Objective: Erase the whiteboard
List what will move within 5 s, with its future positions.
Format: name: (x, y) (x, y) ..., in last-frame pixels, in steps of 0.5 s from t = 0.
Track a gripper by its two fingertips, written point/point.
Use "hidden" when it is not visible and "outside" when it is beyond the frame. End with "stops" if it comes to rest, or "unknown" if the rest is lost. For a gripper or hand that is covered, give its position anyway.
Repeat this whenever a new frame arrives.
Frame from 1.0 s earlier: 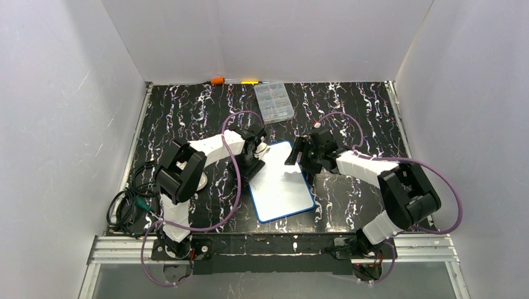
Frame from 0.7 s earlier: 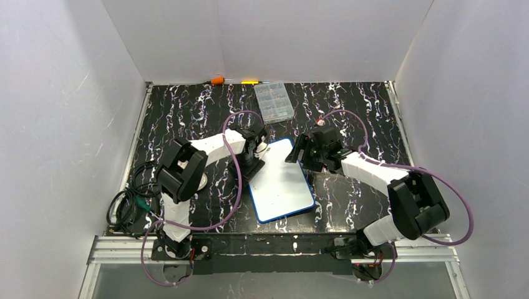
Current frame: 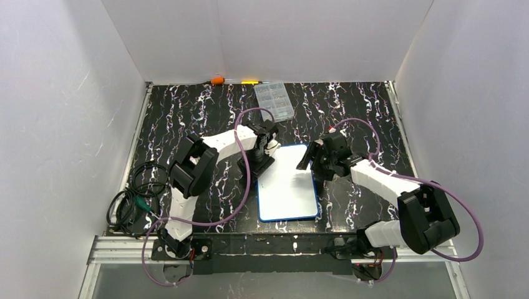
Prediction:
blue-framed whiteboard: (287, 183) (287, 182) (288, 181) (291, 180) (298, 179) (307, 180) (306, 179) (300, 173) (289, 149) (275, 132) (264, 128)
left gripper: (255, 177)/(247, 173) (256, 177)/(248, 173) (256, 177)/(249, 173) (260, 175)/(252, 172) (267, 172)/(260, 169) (276, 168)/(268, 168) (277, 168)/(269, 168) (276, 164)/(268, 164) (253, 168)/(245, 162) (240, 153)/(236, 161) (243, 143)/(239, 154)
right gripper: (298, 168)/(315, 176) (298, 168)/(315, 176) (298, 164)/(315, 172) (300, 164)/(318, 171) (308, 164)/(326, 172) (317, 167)/(336, 174) (320, 171)/(335, 176) (316, 165)/(325, 170) (303, 141)/(310, 146) (288, 124)/(294, 131) (279, 120)/(287, 128)

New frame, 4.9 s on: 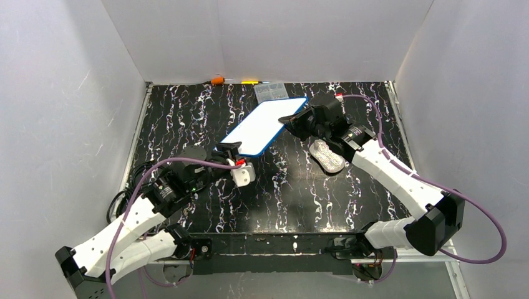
blue-framed whiteboard: (264, 127) (266, 134) (265, 145) (262, 152) (269, 165) (266, 179) (264, 185) stops
left gripper: (241, 144)/(236, 155) (251, 139)/(252, 147) (247, 142)/(246, 147) (240, 149)/(236, 151) (242, 159)/(235, 159) (238, 171)/(231, 168) (233, 172)/(225, 168) (222, 172)/(209, 169) (213, 167)/(197, 165) (206, 167)/(190, 167) (203, 168)/(187, 168)
right gripper: (279, 120)/(287, 128) (282, 118)/(289, 129) (295, 127)/(305, 140) (306, 147)/(319, 160) (310, 155)/(324, 169) (309, 156)/(323, 170) (312, 157)/(325, 171) (330, 164)/(348, 171) (344, 166)/(364, 172) (341, 172)/(361, 175) (340, 174)/(360, 177)

